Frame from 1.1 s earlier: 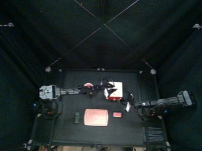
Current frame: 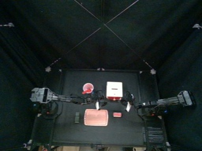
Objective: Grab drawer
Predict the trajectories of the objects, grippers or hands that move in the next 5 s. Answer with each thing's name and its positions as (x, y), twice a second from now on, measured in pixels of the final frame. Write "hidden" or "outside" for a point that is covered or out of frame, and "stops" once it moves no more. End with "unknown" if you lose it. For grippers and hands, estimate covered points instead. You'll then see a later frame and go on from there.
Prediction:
robot's left gripper: (106, 102) (98, 106) (97, 106) (96, 106) (98, 100) (104, 89) (107, 87) (108, 87) stops
robot's right gripper: (120, 102) (120, 102) (120, 103) (121, 103) (122, 98) (122, 95) (120, 98) (117, 100) (115, 101) (116, 102) (115, 100)

